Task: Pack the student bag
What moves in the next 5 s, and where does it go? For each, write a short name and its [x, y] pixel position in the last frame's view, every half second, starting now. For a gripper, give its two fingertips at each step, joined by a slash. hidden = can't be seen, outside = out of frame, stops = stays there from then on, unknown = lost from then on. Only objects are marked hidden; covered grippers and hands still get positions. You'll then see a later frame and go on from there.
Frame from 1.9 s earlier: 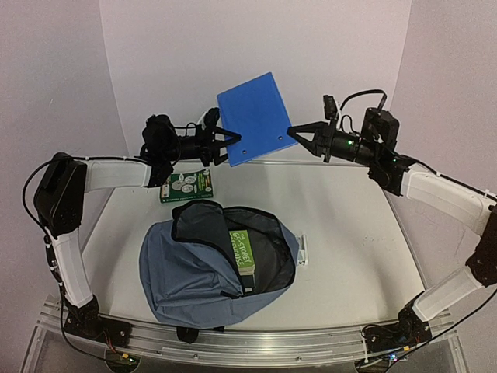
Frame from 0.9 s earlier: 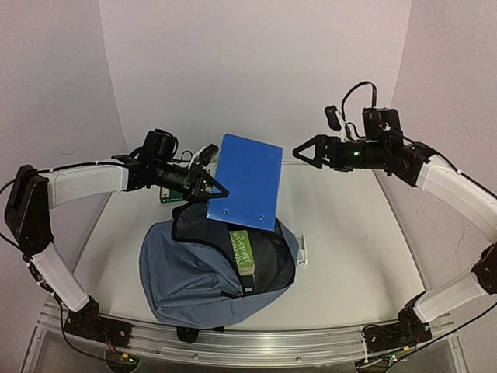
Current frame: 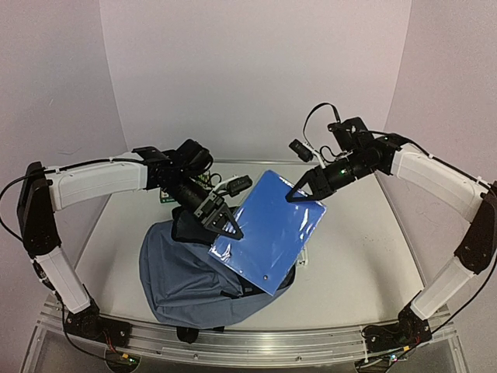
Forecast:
blue folder: [268, 231] [281, 204] [287, 202] [285, 206] [265, 225] [242, 243] [214, 251] [210, 259] stops
left gripper: [243, 237]/[240, 238] [229, 213]/[217, 220] [208, 219]/[190, 228] [192, 221]/[176, 230] [189, 216]/[187, 218] [195, 206]/[193, 209] [196, 204]/[194, 207] [186, 236]/[179, 239] [183, 218]/[158, 233] [159, 176]/[139, 193] [168, 172]/[150, 183]
right gripper: [286, 198]/[289, 200] [297, 176]/[300, 179] [306, 177]/[308, 180] [307, 183]/[308, 186] [288, 203]/[290, 206] [265, 224]/[267, 227] [233, 238]/[236, 241] [239, 226]/[249, 234] [252, 219]/[262, 228] [263, 205]/[273, 216] [268, 202]/[277, 213]

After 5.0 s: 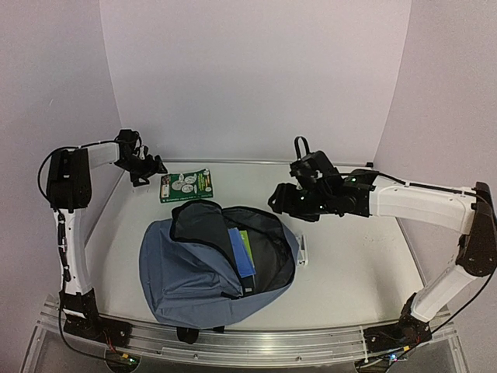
dark green paperback book: [186, 186] [186, 186] [192, 188] [198, 191] [204, 194] [213, 196] [231, 197] [237, 197] [237, 197] [238, 195] [238, 178]
left gripper: [168, 172]/[150, 183] [174, 174]/[157, 181] [177, 176]/[166, 181] [180, 181]/[172, 185] [184, 186]/[176, 192] [193, 193]/[184, 199] [209, 196]/[200, 202] [215, 195]/[207, 202] [215, 194]/[208, 201] [218, 194]/[209, 201] [224, 177]/[208, 187]
right gripper: [268, 202]/[277, 213] [267, 206]/[276, 216] [267, 207]/[276, 216] [262, 201]/[272, 209] [255, 192]/[266, 199] [249, 191]/[262, 195] [254, 192]/[266, 199] [256, 192]/[264, 200] [257, 194]/[261, 200] [259, 194]/[261, 197] [260, 172]/[262, 175]

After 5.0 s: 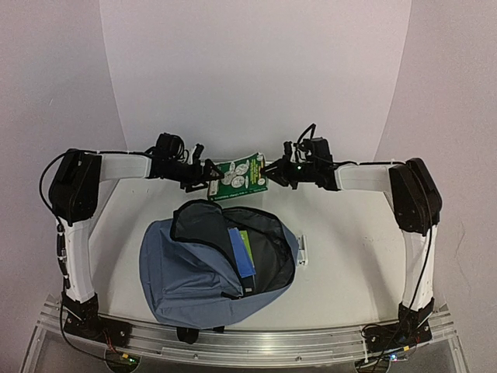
dark green paperback book: [238, 177] [244, 156] [242, 149] [235, 149] [234, 149] [236, 147] [238, 144] [237, 144] [236, 147] [234, 149] [232, 150]
left gripper: [224, 176]/[208, 186] [216, 162]/[203, 177] [214, 143]/[202, 165] [218, 142]/[206, 156] [214, 149]/[199, 166] [212, 149]/[197, 170] [211, 139]/[200, 162] [208, 143]/[204, 152] [206, 146]/[204, 150] [204, 148]/[202, 152] [202, 149]/[200, 153]
right gripper: [260, 170]/[262, 173] [272, 150]/[273, 153] [272, 143]/[273, 146] [266, 142]/[268, 145] [265, 142]/[267, 145] [267, 141]/[269, 144] [269, 139]/[270, 142] [270, 141]/[271, 144] [264, 145]/[273, 158] [255, 148]/[263, 158] [251, 148]/[256, 153]

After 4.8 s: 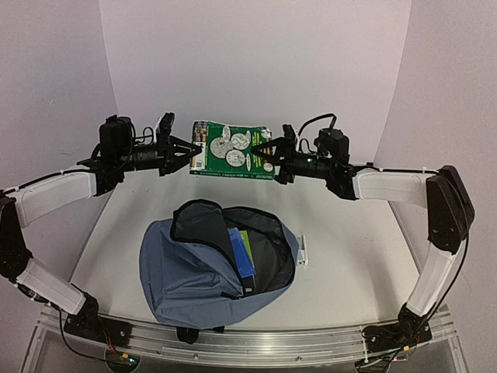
blue folder: [210, 260] [210, 260] [210, 260] [210, 260] [210, 260] [210, 260] [210, 260] [207, 260] [199, 261] [189, 263] hidden
dark green paperback book: [232, 150] [232, 151] [232, 151] [239, 155] [261, 171] [274, 193] [277, 214] [262, 237] [213, 244] [198, 254] [194, 257]
blue-grey backpack: [214, 264] [214, 264] [214, 264] [214, 264] [214, 264] [214, 264] [214, 263] [210, 260] [203, 260] [195, 262] [194, 262]
left gripper: [202, 148]/[200, 152] [202, 149]/[200, 153] [201, 150]/[200, 154] [199, 163]/[190, 174] [188, 197]/[173, 213] [181, 215]/[169, 226] [178, 215]/[176, 218] [177, 197]/[175, 200] [183, 185]/[182, 188] stops
right gripper: [251, 148]/[256, 154] [252, 147]/[256, 152] [253, 146]/[256, 151] [260, 150]/[262, 153] [279, 164]/[280, 167] [290, 184]/[292, 188] [292, 204]/[294, 207] [277, 224]/[279, 226] [223, 233]/[225, 235] [213, 238]/[219, 244] [213, 238]/[221, 246]

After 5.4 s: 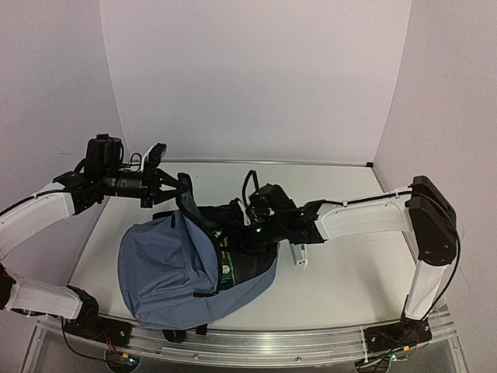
blue-grey backpack: [194, 262] [196, 262] [197, 263] [197, 264] [196, 265] [202, 262] [221, 251] [222, 248] [222, 248] [224, 248] [227, 246]
left gripper: [188, 186]/[186, 190] [212, 193]/[204, 199] [237, 199]/[222, 208] [207, 208]/[184, 221] [163, 225]/[137, 239] [162, 235]/[146, 242] [182, 212]/[173, 217] [183, 209]/[160, 218] [177, 232]/[155, 243] [173, 238]/[158, 247] [170, 241]/[166, 244]
right gripper: [214, 238]/[223, 246] [239, 224]/[251, 234] [264, 210]/[280, 221] [259, 211]/[276, 222] [249, 219]/[262, 230] [264, 228]/[270, 237] [271, 230]/[280, 238] [240, 234]/[254, 250] [195, 269]/[208, 288] [175, 272]/[199, 289] [170, 278]/[195, 289]

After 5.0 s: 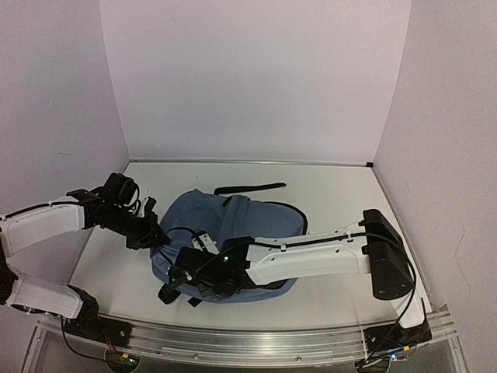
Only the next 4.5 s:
blue-grey backpack: [227, 246] [228, 246] [234, 233] [236, 230] [238, 228] [240, 225] [231, 220] [221, 215] [219, 208] [218, 207]
left gripper: [170, 241]/[166, 244] [169, 241]/[166, 244] [178, 223]/[175, 225] [183, 228]/[178, 233] [189, 234]/[182, 241] [195, 239]/[186, 250] [181, 231]/[174, 240] [166, 220]/[162, 227] [177, 208]/[167, 220] [192, 215]/[173, 235]
right gripper: [169, 278]/[194, 289] [186, 277]/[200, 286] [211, 278]/[223, 284] [214, 267]/[225, 277] [218, 254]/[227, 269] [221, 242]/[230, 262] [229, 241]/[236, 252] [239, 237]/[244, 242] [250, 224]/[260, 239] [244, 232]/[255, 242]

